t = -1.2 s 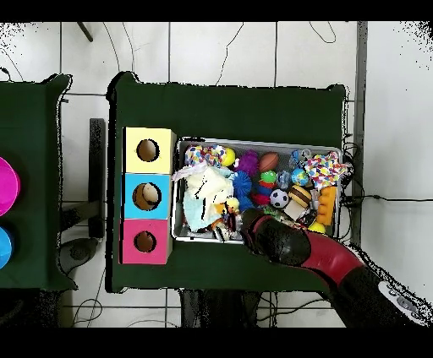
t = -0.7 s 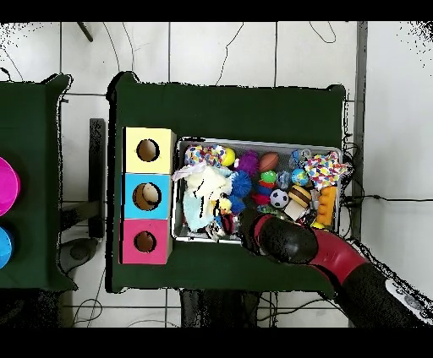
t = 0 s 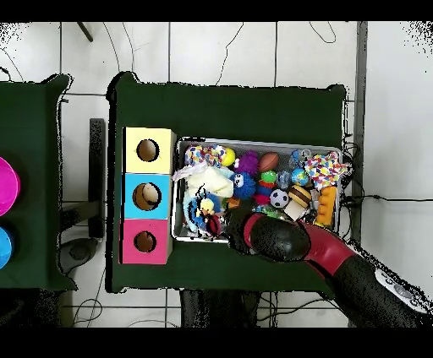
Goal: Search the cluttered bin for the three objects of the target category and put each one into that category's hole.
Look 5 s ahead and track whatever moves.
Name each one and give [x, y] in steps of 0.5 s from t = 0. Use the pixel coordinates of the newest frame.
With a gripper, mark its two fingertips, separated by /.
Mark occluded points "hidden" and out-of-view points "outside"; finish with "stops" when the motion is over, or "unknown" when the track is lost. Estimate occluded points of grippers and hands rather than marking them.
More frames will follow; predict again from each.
yellow plush duck keychain: [206, 206] [211, 205] [224, 202] [233, 198] [243, 193] [246, 194] [244, 194] [239, 196] [241, 197] [221, 149] [200, 101]
blue spiky rubber ball: [205, 210] [207, 206] [219, 199] [227, 192] [238, 187] [242, 186] [242, 186] [242, 187] [245, 187] [264, 176] [284, 164]
gripper: [205, 211]/[206, 211] [209, 209]/[209, 208] [223, 203]/[224, 203] [228, 198]/[229, 197] [240, 192]/[241, 191] [244, 192]/[245, 192] [243, 192]/[244, 192] [238, 195]/[239, 194] [242, 197]/[247, 194] [241, 199]/[253, 192] [242, 195]/[255, 188]

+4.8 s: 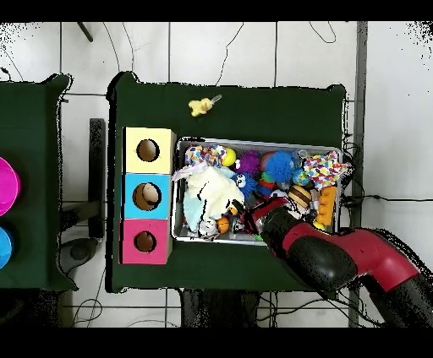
yellow plush duck keychain: [201, 106] [199, 95] [200, 101] stops
gripper: [240, 198]/[254, 190] [242, 189]/[256, 182] [228, 180]/[242, 173] [222, 161]/[236, 156] [227, 146]/[242, 143] [261, 152]/[275, 151] [250, 150]/[265, 149] [249, 149]/[263, 148] [247, 148]/[261, 147] [238, 148]/[252, 147] [239, 148]/[253, 147]

